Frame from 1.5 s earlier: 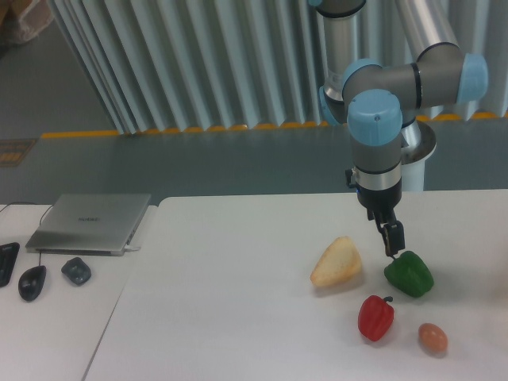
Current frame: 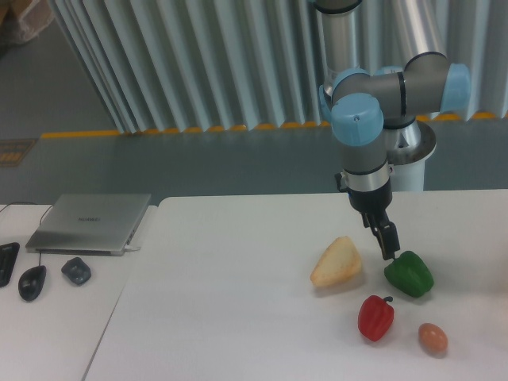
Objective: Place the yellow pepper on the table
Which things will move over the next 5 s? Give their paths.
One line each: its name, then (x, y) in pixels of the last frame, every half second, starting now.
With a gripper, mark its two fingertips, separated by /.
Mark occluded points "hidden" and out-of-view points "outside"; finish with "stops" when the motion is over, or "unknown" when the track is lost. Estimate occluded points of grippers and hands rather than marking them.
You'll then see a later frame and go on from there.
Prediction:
gripper: (390, 256)/(371, 227) (440, 255)/(415, 226) outside/(488, 234) outside outside outside outside outside outside outside outside/(492, 237)

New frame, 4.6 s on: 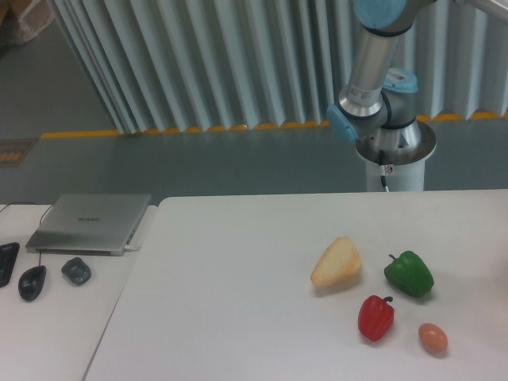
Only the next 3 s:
yellow bell pepper: hidden hidden (461, 283) (457, 296) (452, 304) (451, 308) (457, 307)
gripper: outside (503, 261)/(478, 241) (471, 289)/(445, 272) (474, 303)/(447, 287) (472, 306)/(439, 285) (470, 306)/(430, 280) (483, 300)/(446, 273)

